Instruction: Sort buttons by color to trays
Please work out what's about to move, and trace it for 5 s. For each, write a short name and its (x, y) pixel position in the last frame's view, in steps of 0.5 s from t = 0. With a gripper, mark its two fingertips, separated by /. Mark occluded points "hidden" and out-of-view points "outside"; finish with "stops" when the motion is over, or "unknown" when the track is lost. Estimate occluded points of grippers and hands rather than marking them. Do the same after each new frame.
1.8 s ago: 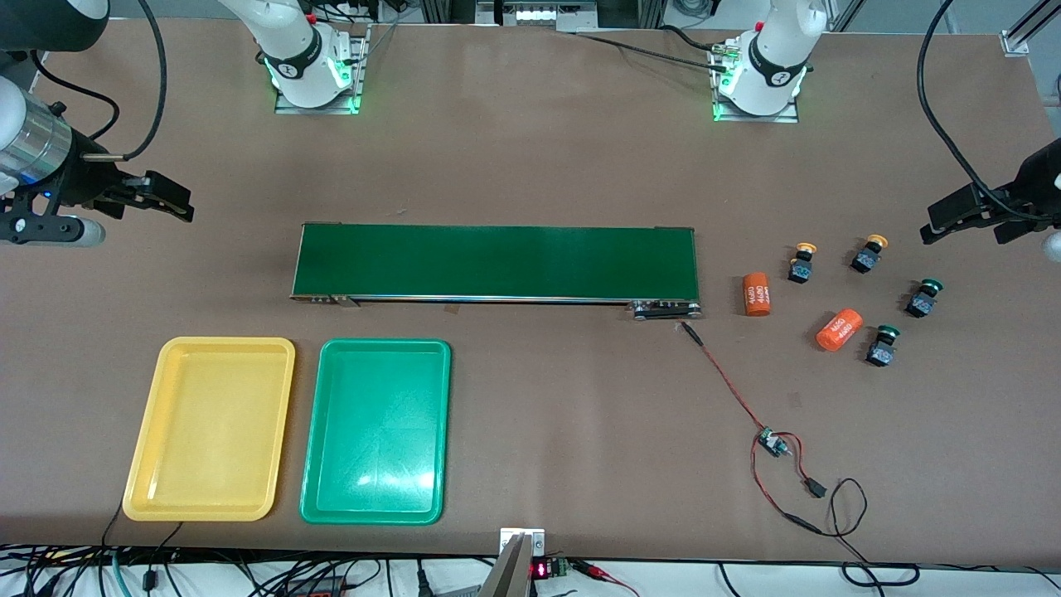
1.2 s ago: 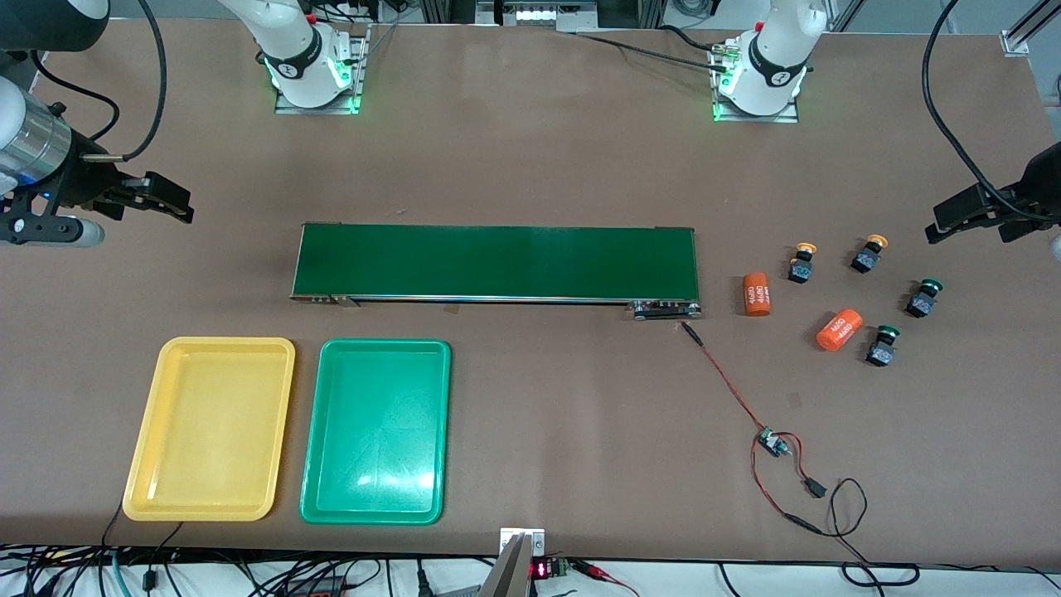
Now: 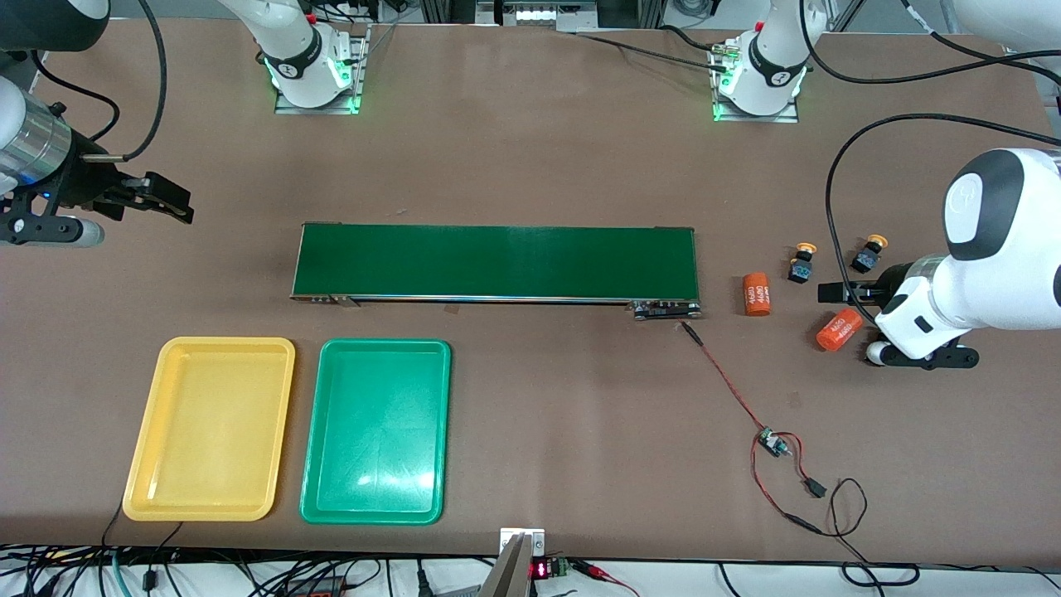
robot's left gripper: (821, 294)/(875, 296) (815, 293)/(868, 294) (808, 302)/(859, 303) (788, 284)/(834, 284) (760, 279)/(804, 281) (746, 291)/(788, 295) (739, 290)/(779, 295) (736, 289)/(773, 293) (743, 291)/(764, 294) (732, 261)/(753, 274) (698, 236)/(706, 259)

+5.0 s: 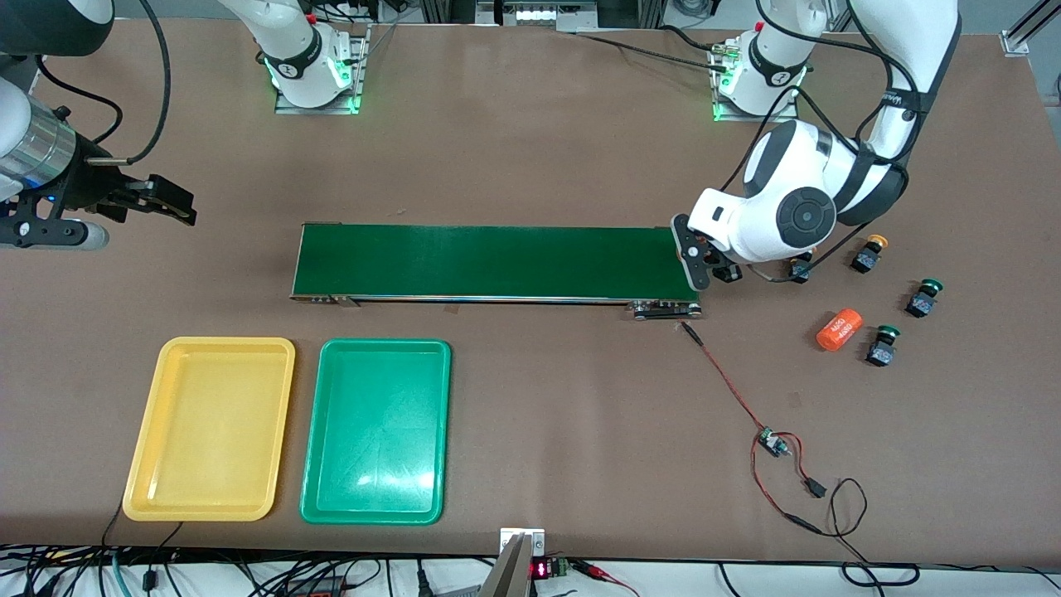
orange cylinder: hidden hidden (661, 255) (658, 258) (656, 260) (653, 262) (647, 261) (638, 260) (627, 260) (619, 260) (608, 260)
robot's left gripper: (697, 235)/(705, 259) (686, 246)/(686, 269) (670, 242)/(666, 266) (670, 246)/(668, 269) (671, 248)/(670, 273) (679, 246)/(679, 291) (776, 271)/(795, 318) (821, 279)/(849, 320) (811, 272)/(850, 297) (788, 265)/(828, 283) (782, 258)/(820, 274)

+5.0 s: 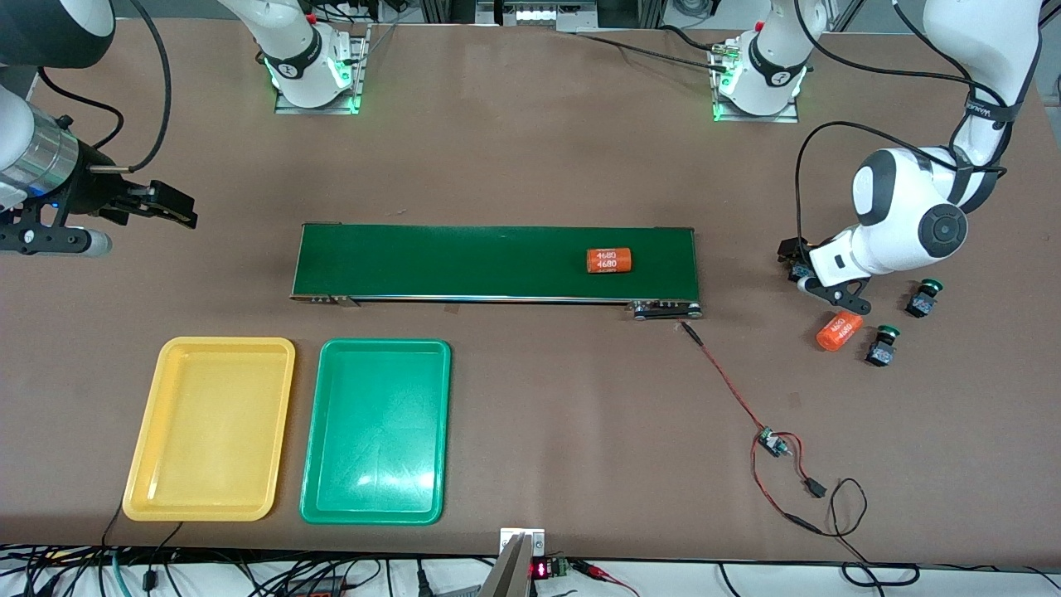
orange cylinder: (608, 260) (599, 260) (589, 260) (580, 260) (570, 260) (560, 260) (551, 259) (542, 259) (532, 259) (523, 259) (514, 259)
yellow push button: (801, 262) (801, 262) (801, 262) (798, 262) (792, 264) (751, 254) hidden hidden (645, 265) stops
robot's left gripper: (782, 258)/(820, 275) (784, 258)/(821, 272) (772, 254)/(808, 266) (778, 256)/(801, 264) (782, 260)/(798, 266) (747, 258)/(766, 265) (684, 247)/(703, 254) (646, 257)/(665, 262) (640, 263)/(661, 268) (659, 273)/(704, 280) (775, 286)/(817, 285)

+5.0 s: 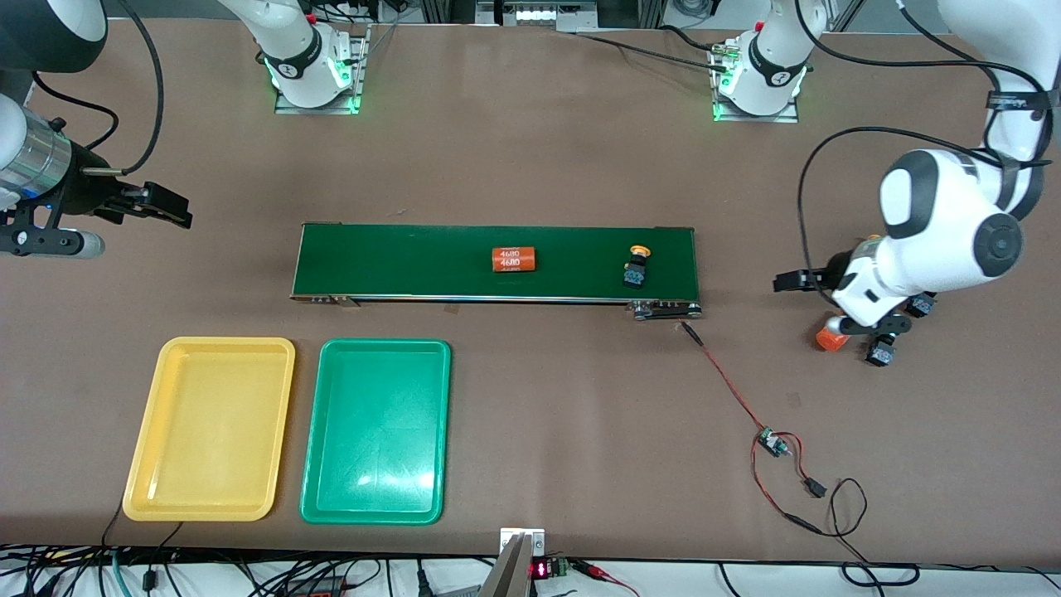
orange cylinder: (514, 259) (504, 259) (494, 259) (483, 259) (474, 259) (464, 259) (453, 258) (443, 257) (433, 257) (421, 257) (410, 257)
yellow push button: (637, 265) (626, 265) (617, 265) (607, 265) (598, 265) (587, 265) (577, 265) (566, 265) (555, 265) (544, 265) (533, 264)
yellow push button: (869, 252) (869, 252) (869, 252) (869, 252) (869, 252) (869, 252) (869, 252) (858, 254) (841, 257) (764, 254) hidden
robot's left gripper: (778, 286)/(821, 285) (850, 266)/(892, 265) (845, 241)/(884, 249) (864, 238)/(903, 254) (850, 238)/(888, 256) (848, 246)/(884, 267) (853, 250)/(878, 267) (868, 253)/(885, 264) (831, 253)/(852, 262) (755, 249)/(776, 257) (685, 249)/(706, 255)
robot's right gripper: (124, 218)/(186, 223) (121, 217)/(183, 222) (120, 216)/(181, 220) (142, 200)/(200, 203) (199, 174)/(254, 178) (285, 173)/(339, 182) (316, 186)/(367, 197) (346, 202)/(394, 211) (355, 208)/(404, 211) (380, 220)/(428, 219) (400, 224)/(447, 222)

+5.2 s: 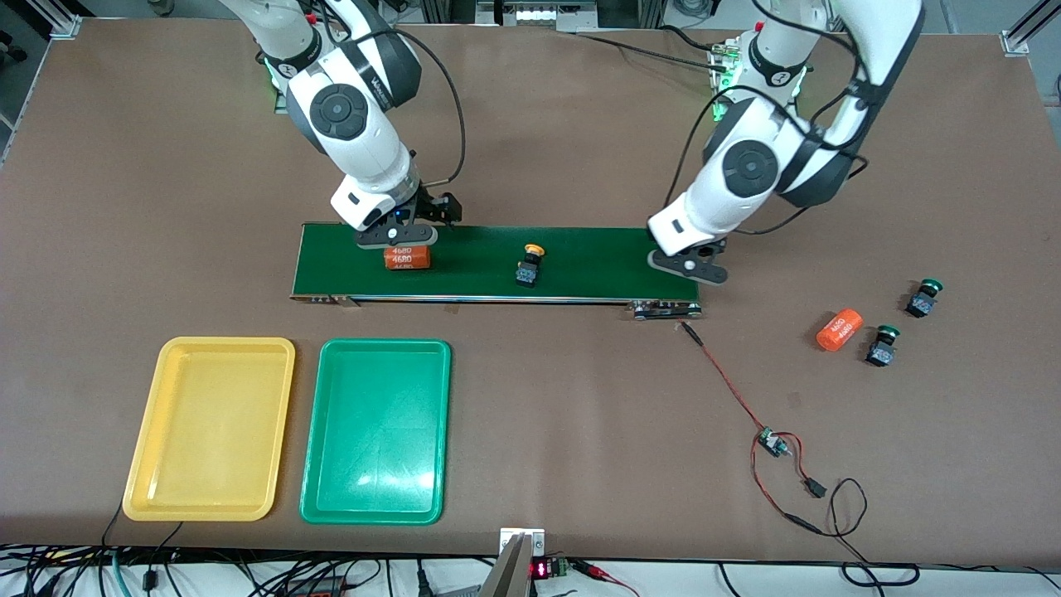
orange cylinder: (406, 257) hidden hidden (373, 256) (364, 255) (354, 255) (344, 255) (334, 255) (323, 255) (313, 255) (302, 257)
yellow push button: (529, 264) (519, 264) (508, 264) (496, 264) (489, 263) (482, 261) (476, 259) (471, 264) (467, 266) (463, 269) (443, 277)
yellow push button: hidden hidden (645, 267) (637, 267) (627, 267) (616, 267) (606, 267) (596, 267) (587, 267) (576, 266) (565, 265)
orange cylinder: (839, 330) (839, 330) (839, 330) (839, 330) (839, 330) (839, 330) (839, 330) (824, 327) (771, 312) (710, 288) (673, 263)
robot's left gripper: (659, 246)/(679, 252) (640, 257)/(659, 262) (637, 269)/(663, 275) (694, 291)/(740, 300) (788, 315)/(831, 338) (814, 314)/(845, 347) (822, 313)/(847, 345) (819, 321)/(833, 340) (753, 301)/(762, 323) (704, 279)/(705, 303) (683, 253)/(680, 277)
robot's right gripper: (402, 231)/(449, 228) (407, 243)/(453, 241) (398, 239)/(444, 242) (421, 243)/(467, 248) (427, 247)/(472, 253) (432, 253)/(477, 260) (433, 258)/(476, 264) (425, 268)/(470, 276) (423, 270)/(468, 278) (427, 272)/(462, 279) (430, 282)/(446, 285)

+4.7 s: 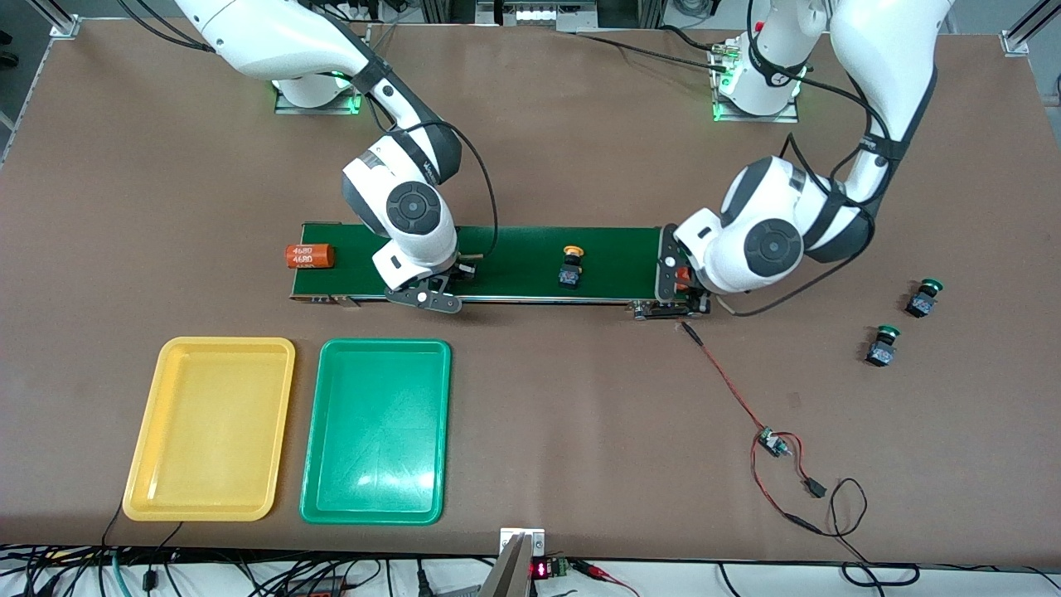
orange cylinder: (308, 255) (297, 259) (261, 272) (247, 277) stops
yellow push button: (462, 270) (426, 283) (255, 294) (161, 327) (167, 362) (181, 377) stops
yellow push button: (570, 265) (561, 265) (551, 265) (541, 265) (530, 265) (520, 265) (511, 265) (500, 265) (490, 265) (480, 265) (470, 265)
orange cylinder: (685, 275) (662, 253) (654, 257) (649, 258) (646, 262) (637, 263) (627, 262) (616, 262) (606, 262) (596, 261) (586, 260)
robot's left gripper: (688, 266)/(686, 290) (671, 244)/(667, 267) (662, 248)/(659, 271) (655, 248)/(651, 272) (714, 264)/(719, 310) (824, 300)/(848, 343) (841, 320)/(875, 350) (866, 338)/(901, 364) (864, 342)/(893, 373) (867, 344)/(895, 378) (868, 355)/(884, 373)
robot's right gripper: (434, 276)/(453, 280) (402, 293)/(419, 297) (237, 310)/(257, 309) (144, 342)/(164, 339) (161, 378)/(179, 376) (174, 391)/(193, 389) (168, 378)/(216, 374) (194, 328)/(239, 327) (242, 285)/(291, 291) (266, 267)/(318, 271) (288, 253)/(337, 258)

